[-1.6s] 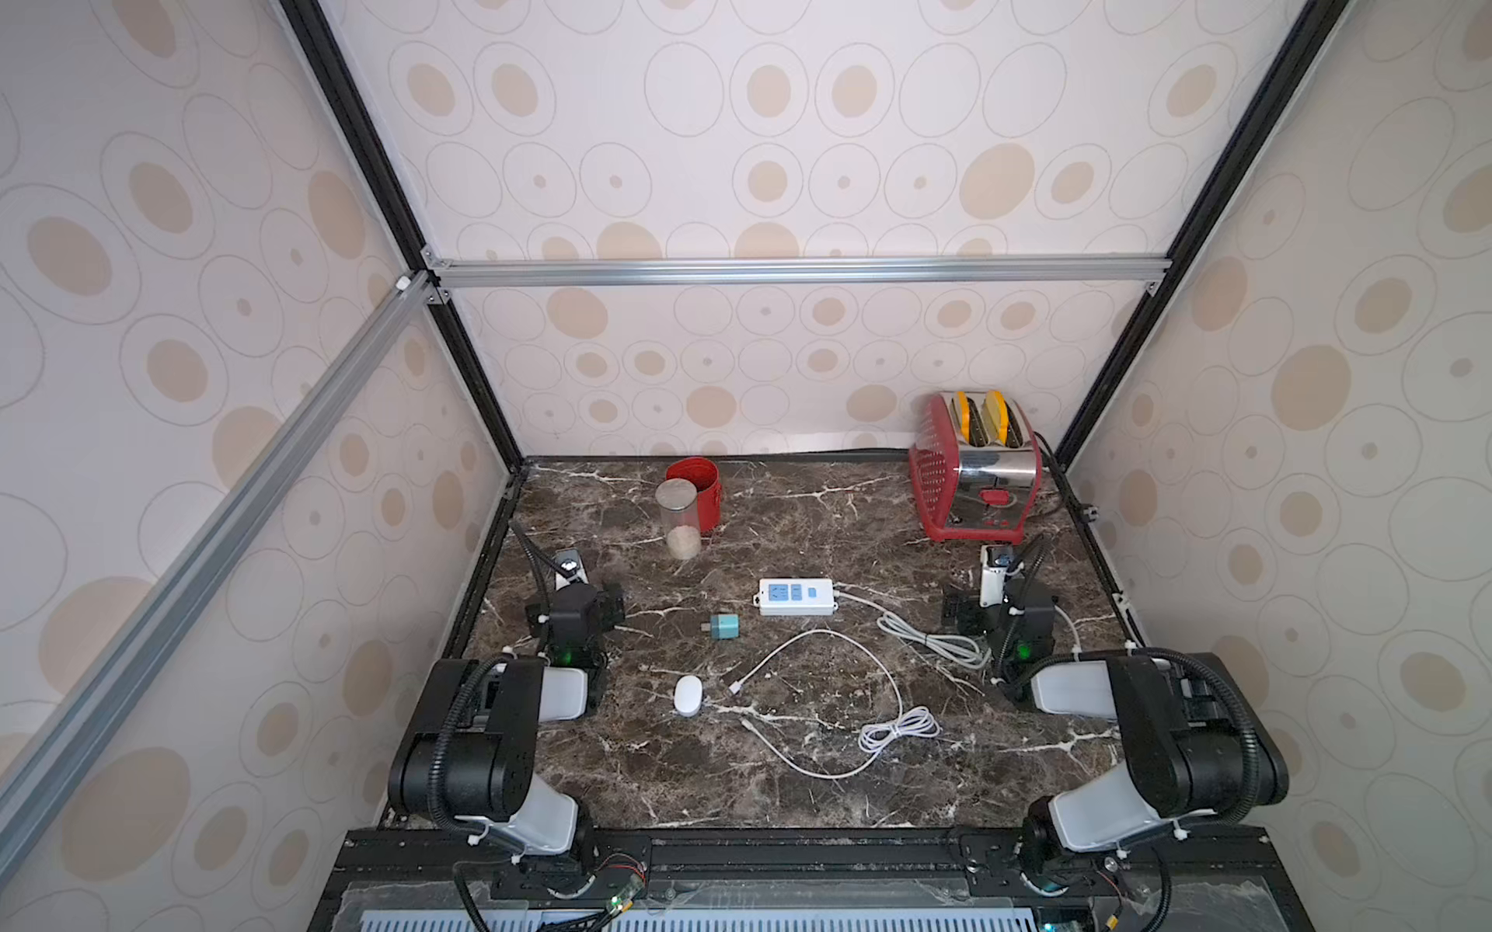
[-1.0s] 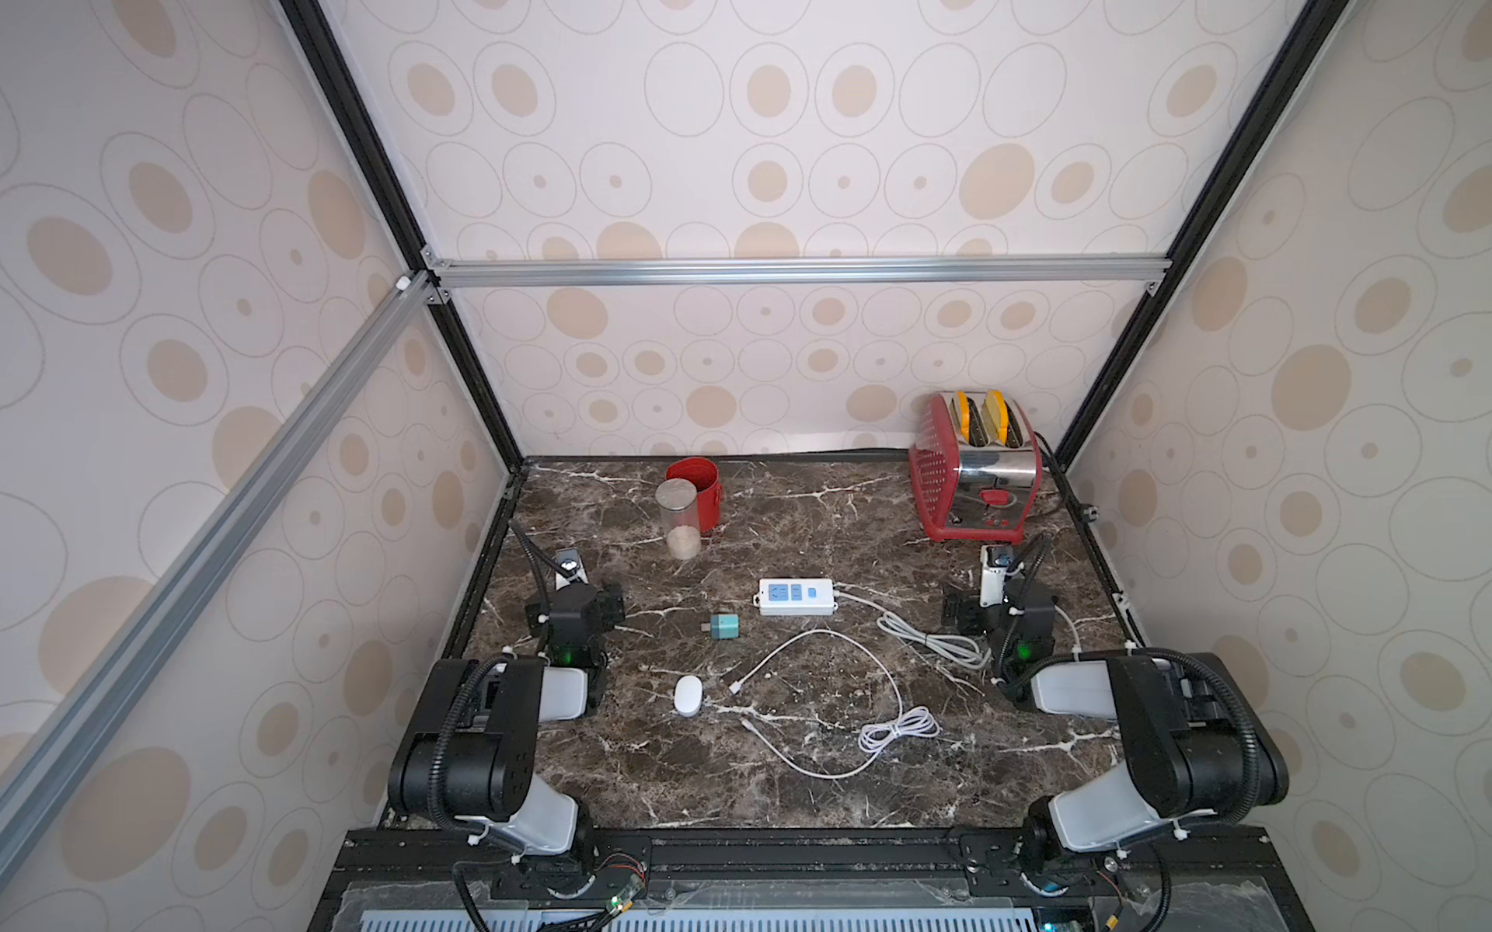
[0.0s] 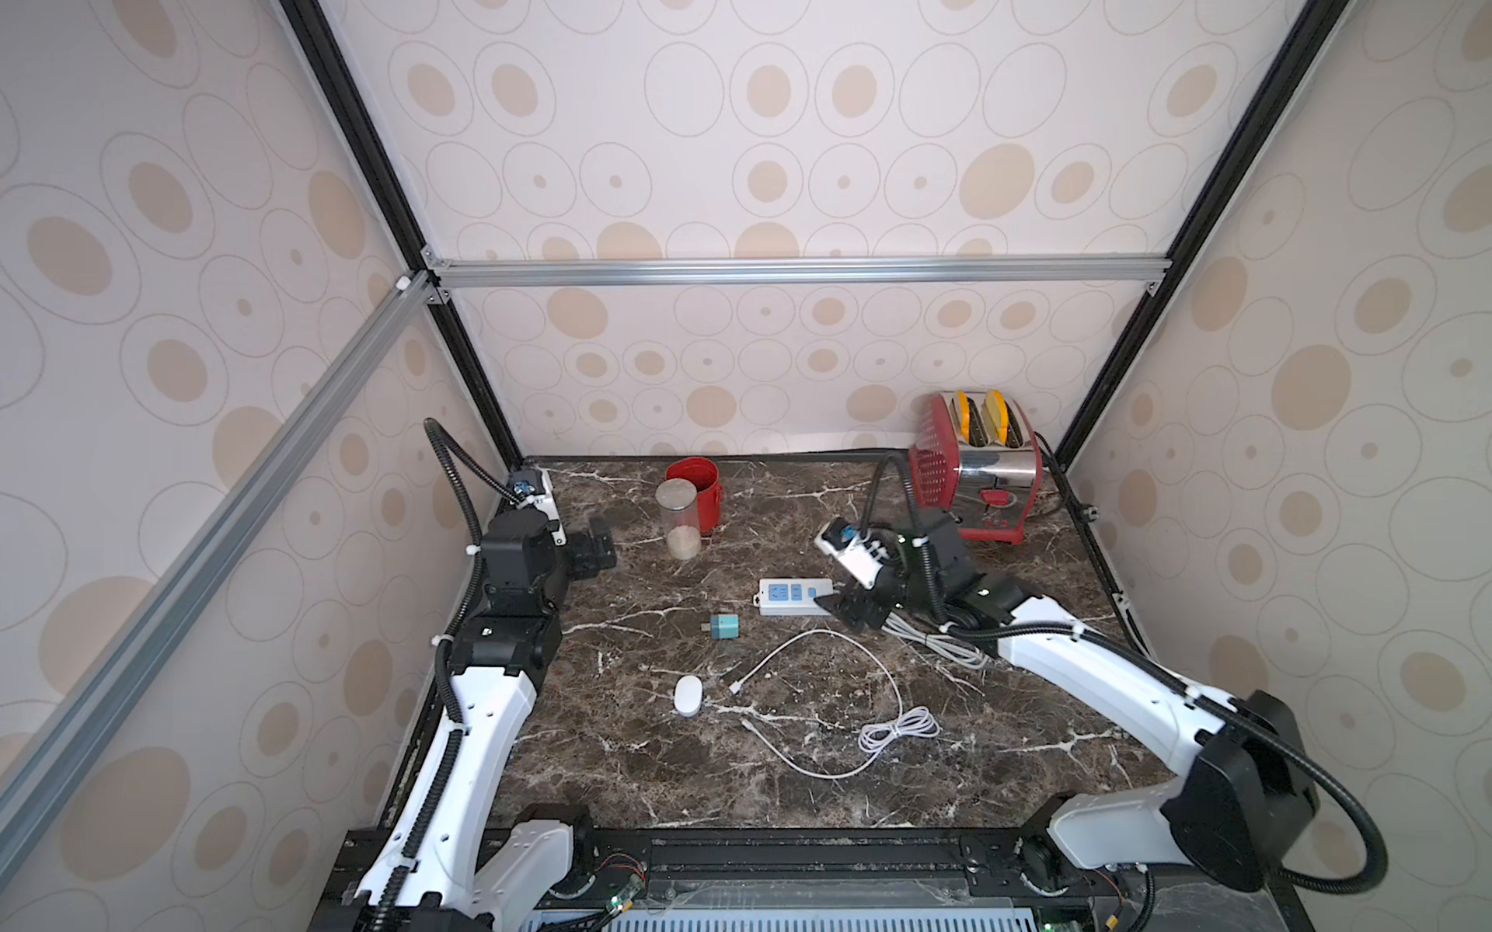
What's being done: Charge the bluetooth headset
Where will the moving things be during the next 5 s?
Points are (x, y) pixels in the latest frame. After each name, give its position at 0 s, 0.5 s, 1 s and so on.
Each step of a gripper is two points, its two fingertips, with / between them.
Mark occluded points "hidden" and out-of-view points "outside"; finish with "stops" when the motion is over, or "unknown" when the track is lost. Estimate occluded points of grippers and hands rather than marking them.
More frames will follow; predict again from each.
left gripper: (604, 522)/(618, 555) (608, 547)/(622, 584) (611, 564)/(625, 607) (620, 561)/(632, 603) (651, 574)/(659, 601) (629, 556)/(645, 589) (625, 550)/(641, 587) (625, 550)/(641, 588) (625, 556)/(639, 594) (683, 573)/(690, 597) (760, 589)/(760, 606)
right gripper: (816, 603)/(853, 589) (784, 647)/(801, 628) (758, 682)/(760, 661) (768, 677)/(770, 663) (795, 667)/(797, 655) (771, 691)/(773, 676) (762, 704)/(764, 685) (758, 708)/(760, 690) (765, 705)/(767, 694) (788, 662)/(791, 653) (795, 622)/(797, 613)

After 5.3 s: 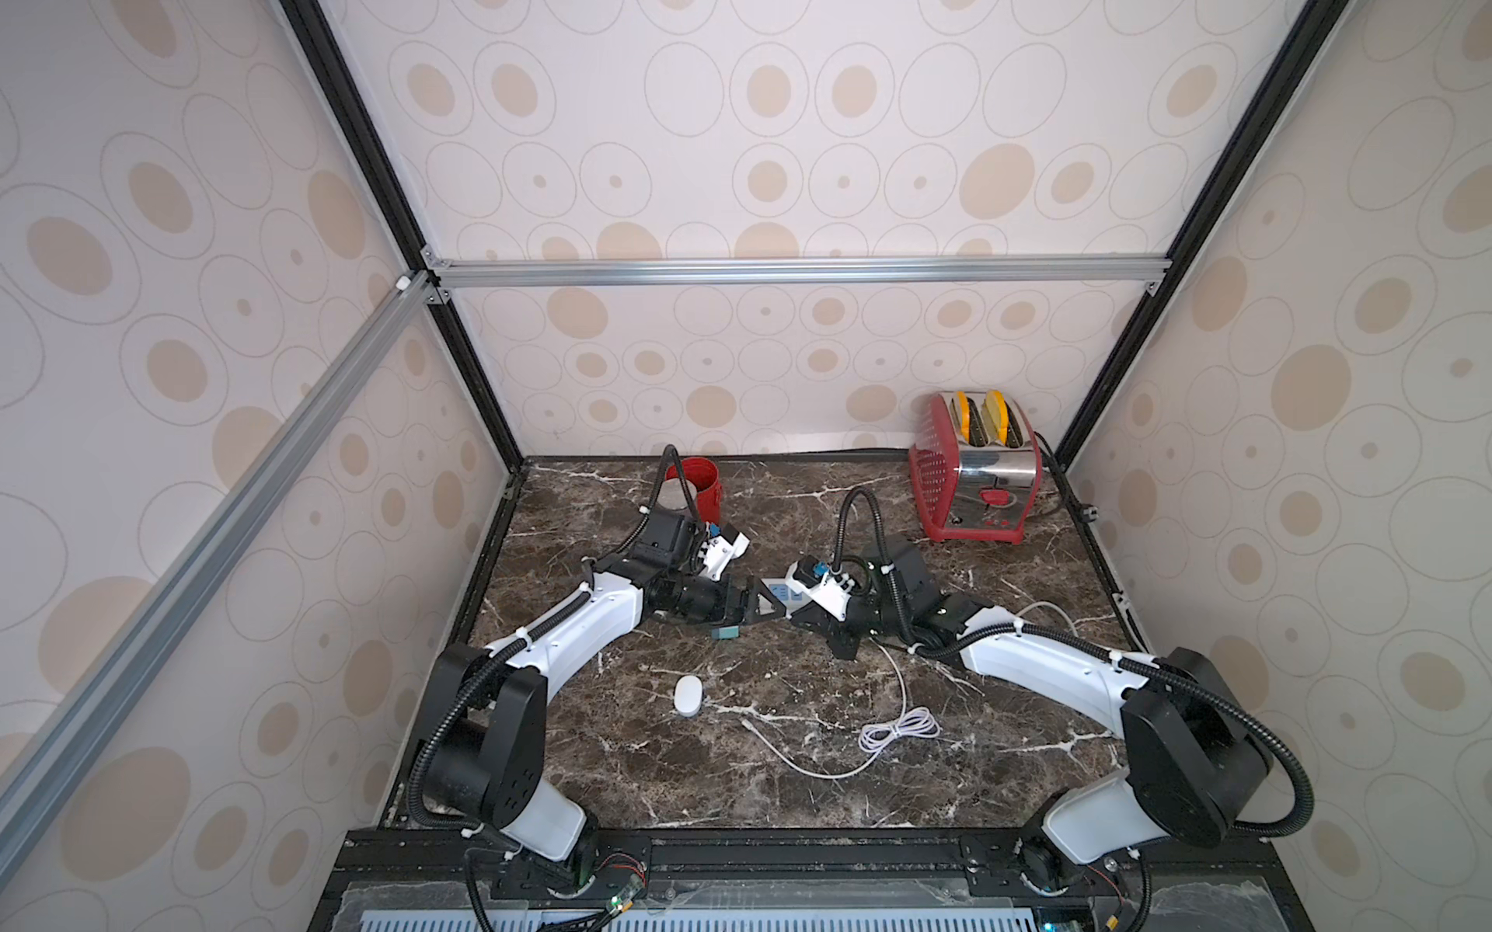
left gripper: (779, 596)/(781, 615) (779, 599)/(781, 613) (777, 605)/(779, 615) (780, 593)/(780, 602) (792, 567)/(790, 575) (797, 558)/(794, 565) (797, 555)/(789, 569) (795, 553)/(786, 571) (772, 545)/(762, 566) (734, 610)/(713, 636) (730, 615)/(716, 645)
right gripper: (793, 622)/(795, 613) (788, 624)/(790, 615) (786, 624)/(788, 615) (802, 624)/(816, 610) (803, 600)/(825, 584) (800, 583)/(818, 570) (801, 573)/(808, 565) (804, 569)/(808, 562) (823, 557)/(828, 550) (858, 576)/(863, 569) (860, 587)/(865, 580)

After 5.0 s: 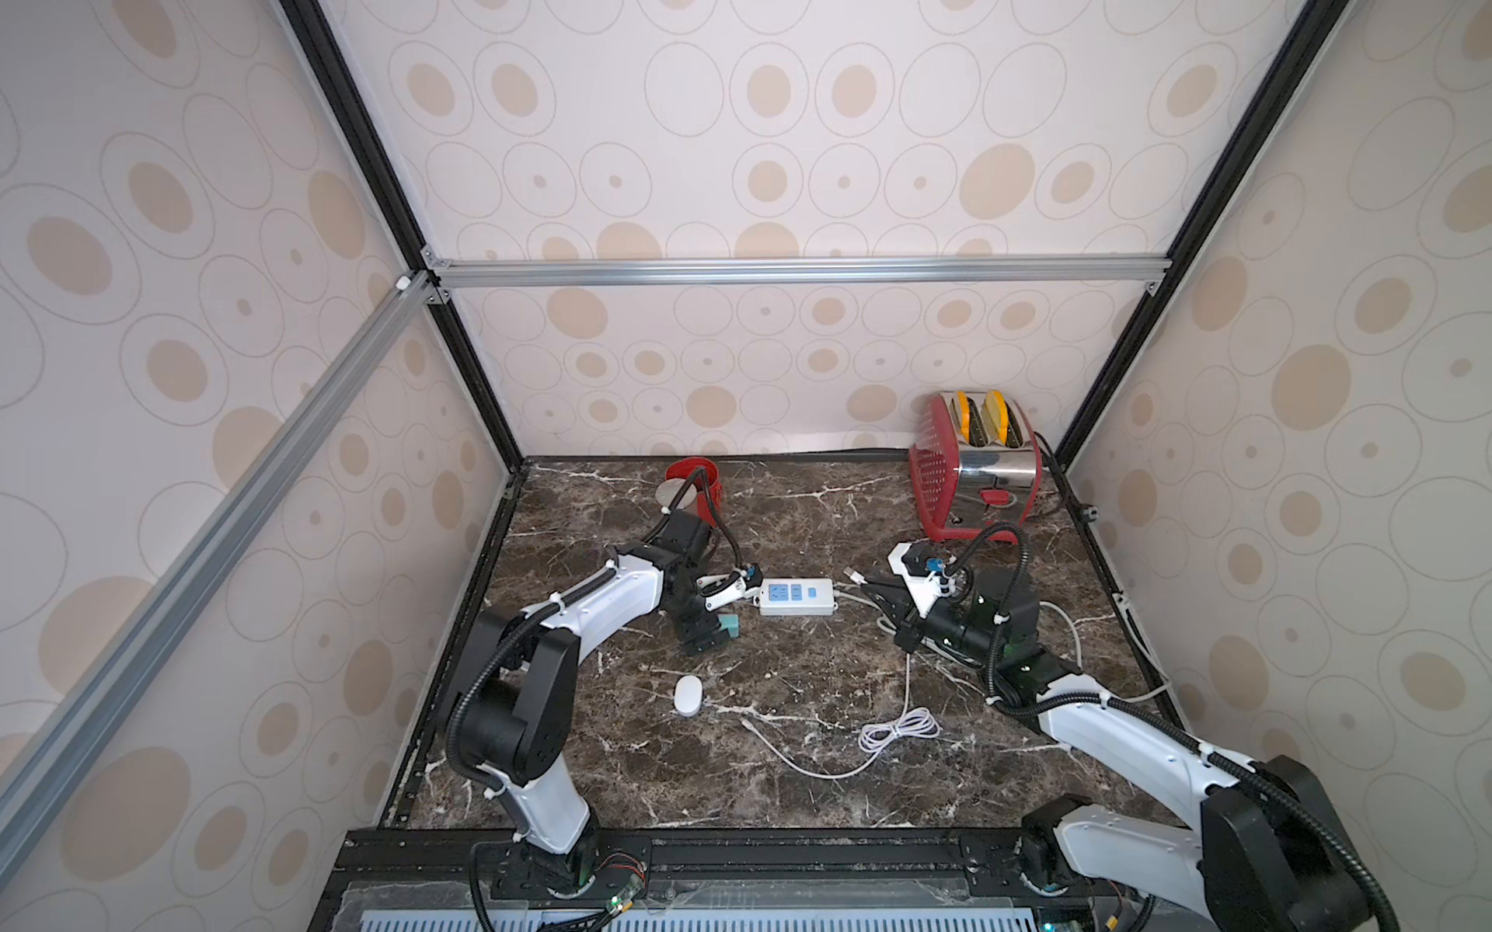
teal charger adapter: (725, 627) (727, 627) (729, 623) hidden hidden hidden (762, 627) (762, 625) (762, 624) (777, 610) (795, 608)
left gripper: (730, 615)/(716, 645) (730, 617)/(720, 641) (732, 614)/(722, 637) (758, 603)/(749, 627) (767, 620)/(757, 645) (769, 627)/(758, 652) (767, 622)/(762, 646) (767, 620)/(762, 643) (767, 620)/(762, 643) (777, 602)/(777, 627) (795, 596)/(793, 624)
right gripper: (860, 587)/(865, 580) (856, 589)/(860, 582) (856, 591)/(860, 584) (859, 590)/(864, 583) (866, 586)/(871, 579) (867, 585)/(872, 578) (867, 585)/(872, 578) (865, 589)/(870, 582) (861, 592)/(865, 585) (854, 603)/(858, 596) (842, 622)/(844, 615)

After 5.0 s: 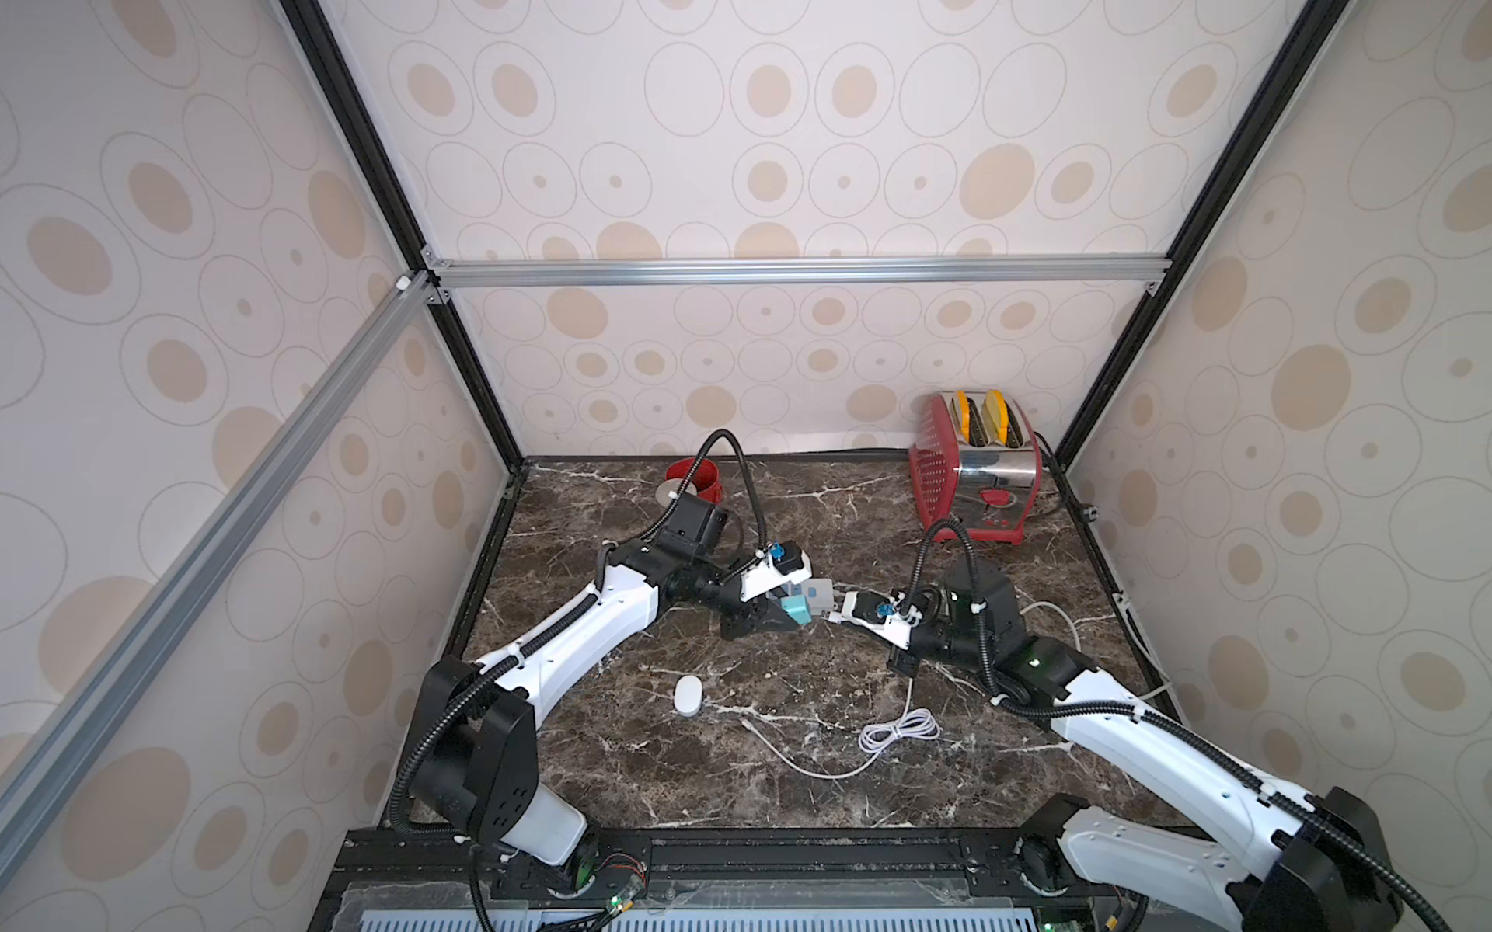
right gripper: (842, 622)/(844, 615) (839, 627)/(842, 620) (830, 627)/(832, 620) (828, 627)/(830, 620) (828, 636)/(830, 627) (823, 638)/(825, 631) (815, 642)/(818, 633) (820, 640)/(828, 627) (833, 625)/(839, 607) (846, 599)/(844, 580) (822, 610)/(820, 575)

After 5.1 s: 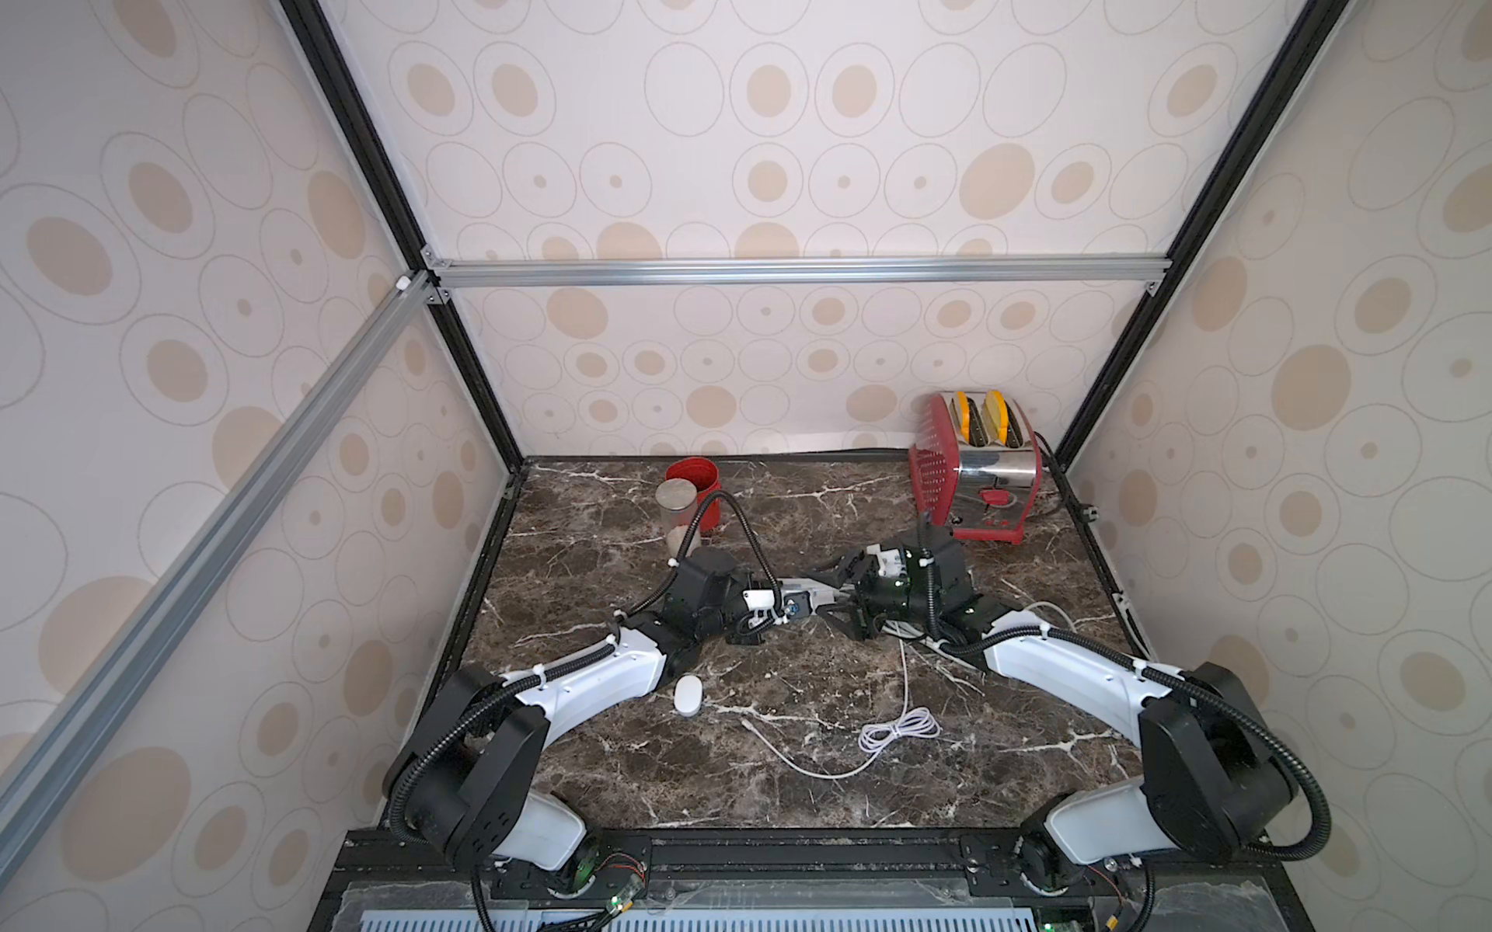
teal charger adapter: (793, 606) (795, 603) (793, 601) (793, 601) (811, 581) (806, 585) stops
left gripper: (788, 594)/(788, 620) (788, 594)/(788, 620) (788, 594)/(788, 620) (780, 586)/(786, 630) (724, 587)/(747, 613) (702, 579)/(719, 602) (685, 573)/(697, 592) stops
right gripper: (816, 613)/(814, 573) (802, 613)/(797, 578) (795, 606)/(793, 585) (797, 606)/(795, 587) (815, 588)/(809, 567) (809, 589)/(799, 574) stops

